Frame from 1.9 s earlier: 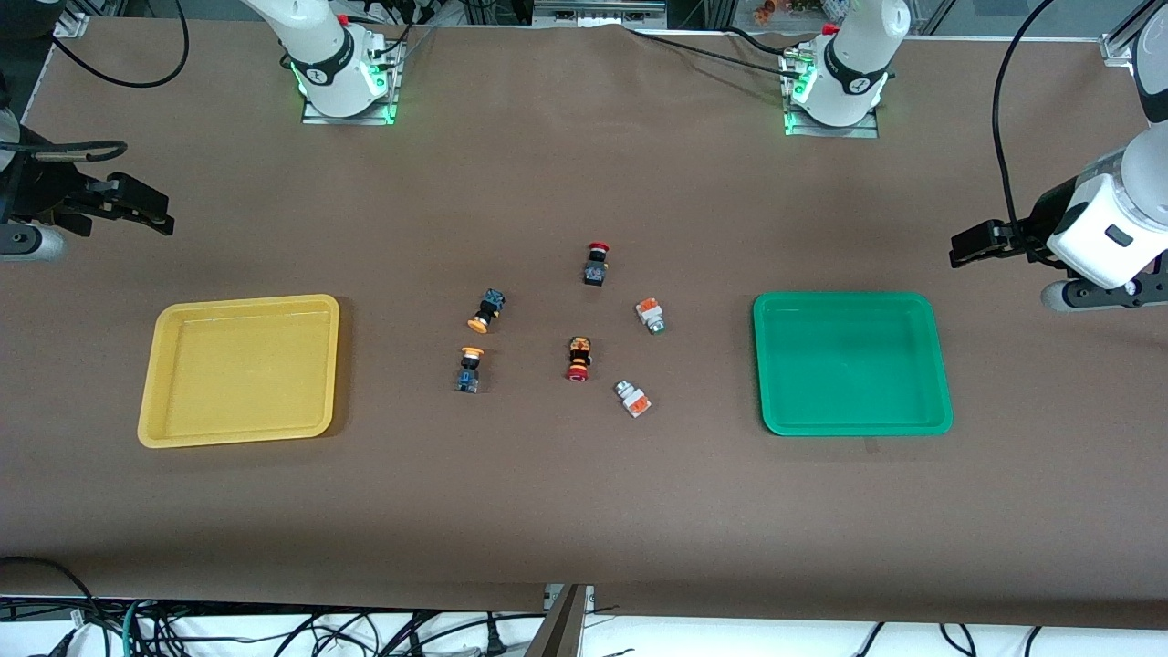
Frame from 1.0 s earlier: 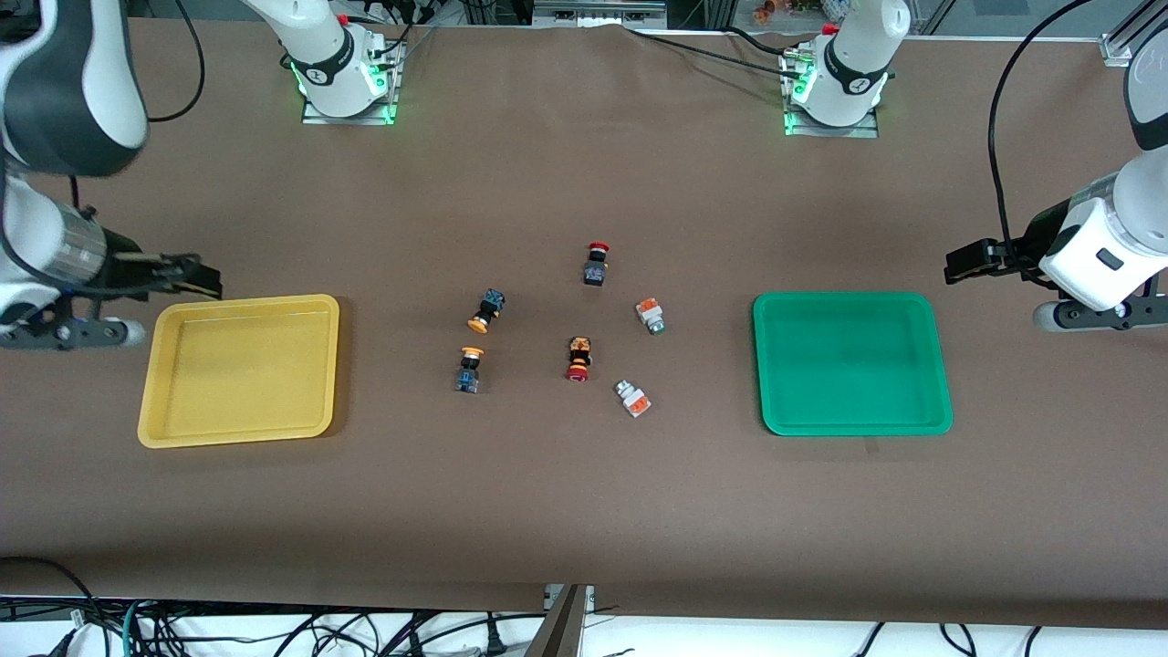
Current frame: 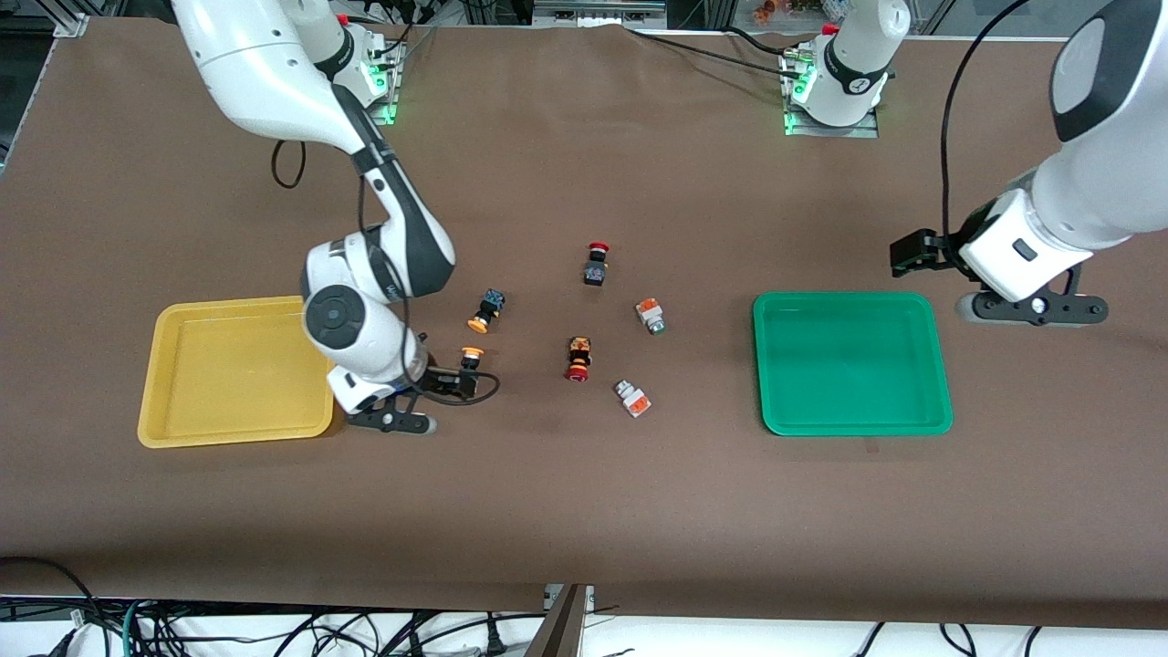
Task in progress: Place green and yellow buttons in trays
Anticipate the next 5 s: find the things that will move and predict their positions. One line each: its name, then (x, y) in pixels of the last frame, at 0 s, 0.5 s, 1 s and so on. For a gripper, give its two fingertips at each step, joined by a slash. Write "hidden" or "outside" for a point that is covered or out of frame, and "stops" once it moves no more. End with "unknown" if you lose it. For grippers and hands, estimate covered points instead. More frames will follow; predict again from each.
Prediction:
yellow-capped dark button: (469, 370) (469, 370) (442, 373) (379, 375) (313, 372) (247, 370) (219, 369) stops
yellow-capped dark button: (485, 310) (485, 310) (485, 310) (485, 310) (485, 310) (485, 310) (485, 310) (485, 310) (484, 312) (474, 323) (351, 345)
robot's left gripper: (896, 270)/(966, 273) (783, 285)/(848, 282) (723, 314)/(778, 303) (651, 327)/(696, 310) (635, 326)/(678, 308) (636, 326)/(677, 309) (635, 322)/(669, 309) (641, 318)/(659, 311) (676, 321)/(696, 314) (796, 348)/(819, 344) (849, 376)/(870, 375)
robot's right gripper: (412, 389)/(462, 396) (443, 381)/(490, 388) (456, 385)/(474, 388) (311, 391)/(329, 392) (213, 384)/(238, 383) (280, 374)/(333, 374) (420, 332)/(468, 344) (465, 290)/(508, 308) (470, 292)/(507, 307) (469, 311)/(487, 318) (315, 349)/(338, 349)

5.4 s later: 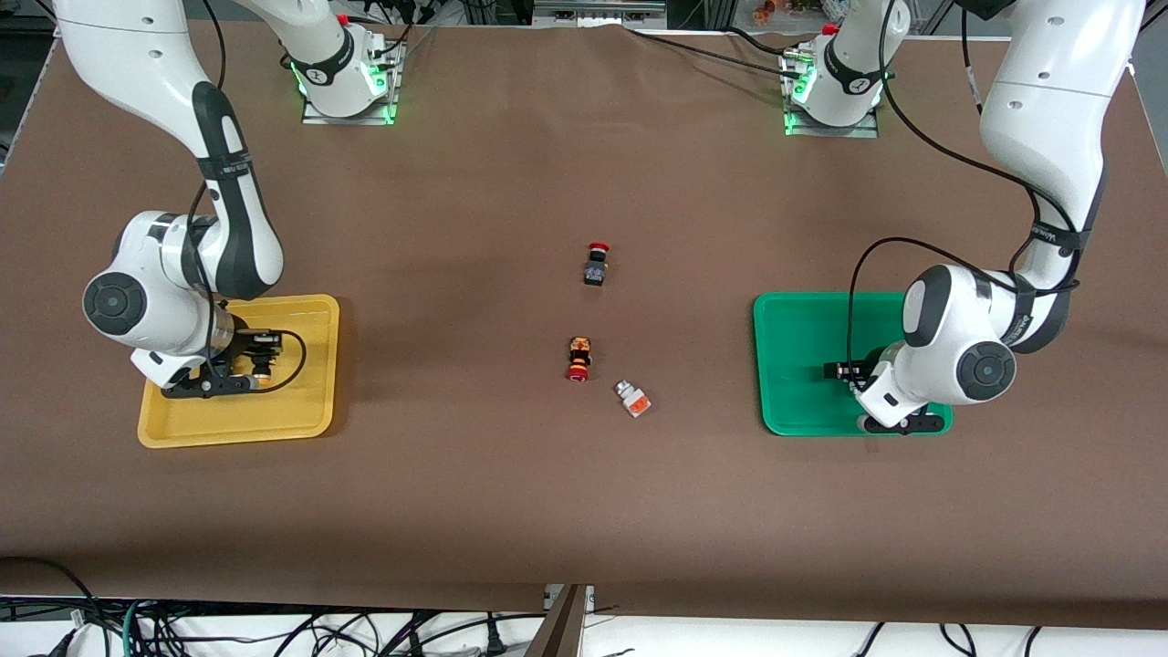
white and orange button: (631, 398) (631, 398) (631, 398) (628, 401) (626, 401) (627, 401) (642, 400) (705, 355) (795, 361) (802, 365) (803, 367)
robot's left gripper: (831, 371)/(869, 370) (733, 362)/(782, 354) (630, 388)/(671, 370) (619, 403)/(656, 381) (617, 415)/(651, 393) (620, 410)/(639, 398) (640, 406)/(661, 400) (716, 353)/(741, 352) (801, 368)/(824, 370) (794, 365)/(816, 369) (793, 364)/(842, 372)
robot's right gripper: (251, 352)/(275, 351) (234, 362)/(288, 355) (175, 332)/(238, 322) (74, 263)/(152, 251) (56, 238)/(136, 228) (63, 234)/(142, 226) stops

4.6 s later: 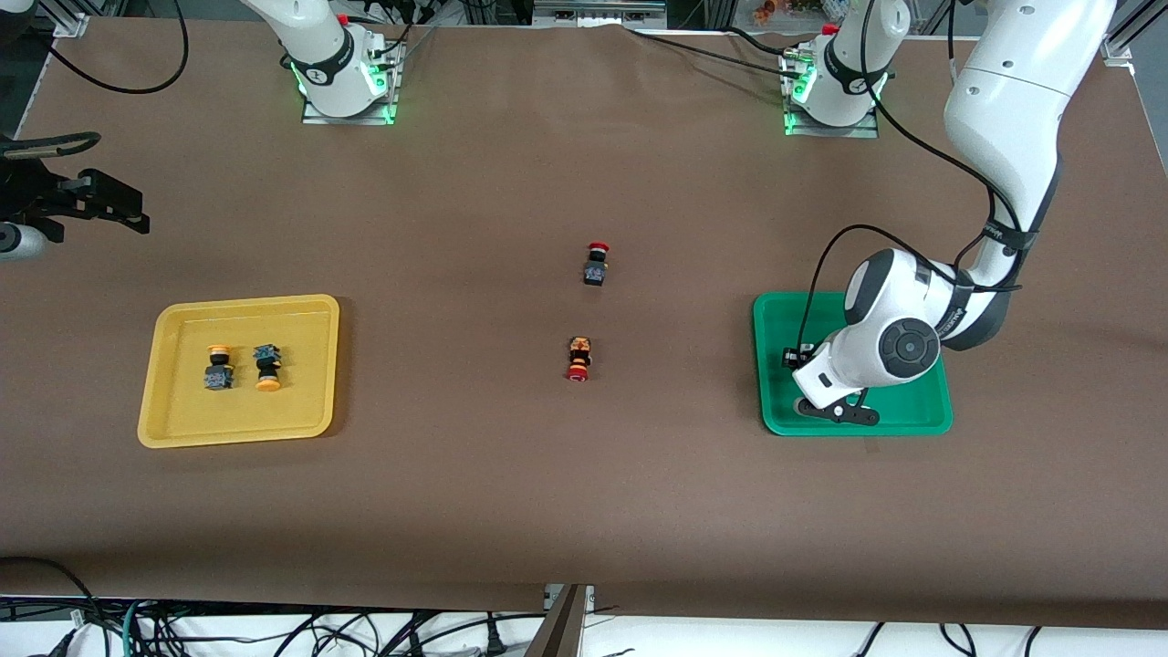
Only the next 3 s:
robot's left gripper: (793, 365)/(816, 369) (798, 364)/(850, 372) (867, 324)/(934, 330) (898, 277)/(969, 281) (921, 247)/(996, 250) (949, 251)/(1020, 253) (945, 242)/(1017, 244)

